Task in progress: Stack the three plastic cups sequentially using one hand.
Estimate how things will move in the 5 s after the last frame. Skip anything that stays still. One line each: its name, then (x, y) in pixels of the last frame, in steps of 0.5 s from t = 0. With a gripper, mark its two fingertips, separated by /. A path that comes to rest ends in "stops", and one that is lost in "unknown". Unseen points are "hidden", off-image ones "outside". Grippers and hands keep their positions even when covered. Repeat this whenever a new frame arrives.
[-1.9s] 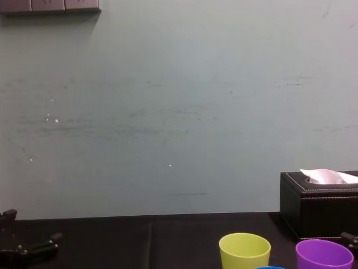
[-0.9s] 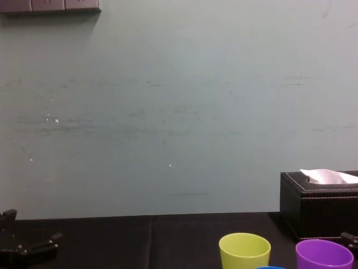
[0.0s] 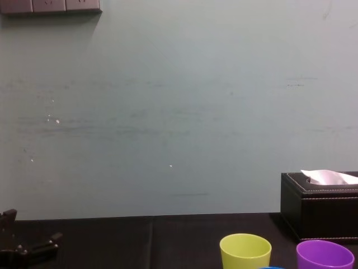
purple plastic cup: (324, 267) (324, 267) (324, 267) (324, 267) (324, 267) (323, 267) (315, 241) (294, 230) (270, 225) (246, 219) (241, 228)
right gripper: outside outside (316, 268)/(354, 260) (306, 268)/(345, 255) (299, 268)/(340, 254) (296, 268)/(335, 256) (289, 237)/(326, 222) (269, 224)/(304, 210) (246, 218)/(278, 204) (223, 212)/(253, 198) (217, 217)/(247, 201)

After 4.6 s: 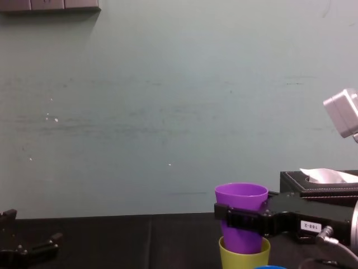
purple plastic cup: (242, 218) (241, 231) (241, 244) (240, 257) (244, 259) stops
right gripper: (218, 211)/(248, 197) (217, 218)/(247, 202) (216, 225)/(246, 207) (215, 231)/(245, 211) (220, 219)/(251, 200) (276, 246)/(308, 221) (310, 262)/(342, 234) outside outside outside outside

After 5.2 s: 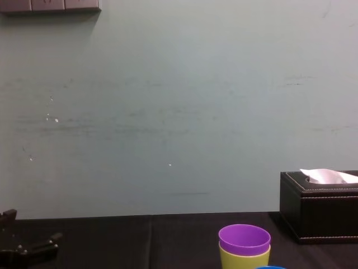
blue plastic cup: (271, 268) (271, 268) (269, 268) (265, 251) (258, 222) (252, 193) (248, 191) (245, 207) (246, 221) (248, 229) (246, 243)
right gripper: outside (251, 268)/(283, 268) outside outside outside (231, 169)/(260, 156) (229, 180)/(257, 165) (227, 198)/(254, 181) (227, 214)/(254, 195) (228, 222)/(255, 203) (228, 226)/(251, 204)

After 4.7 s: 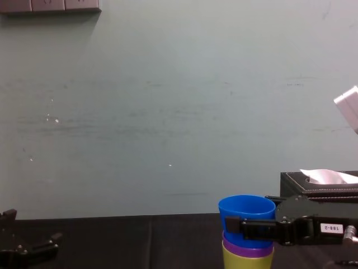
blue plastic cup: (248, 231) (244, 251) stops
right gripper: (228, 224)/(255, 205) (227, 226)/(249, 203) (251, 200)/(280, 183) (293, 204)/(336, 194) (293, 214)/(337, 204) (294, 224)/(338, 213) stops

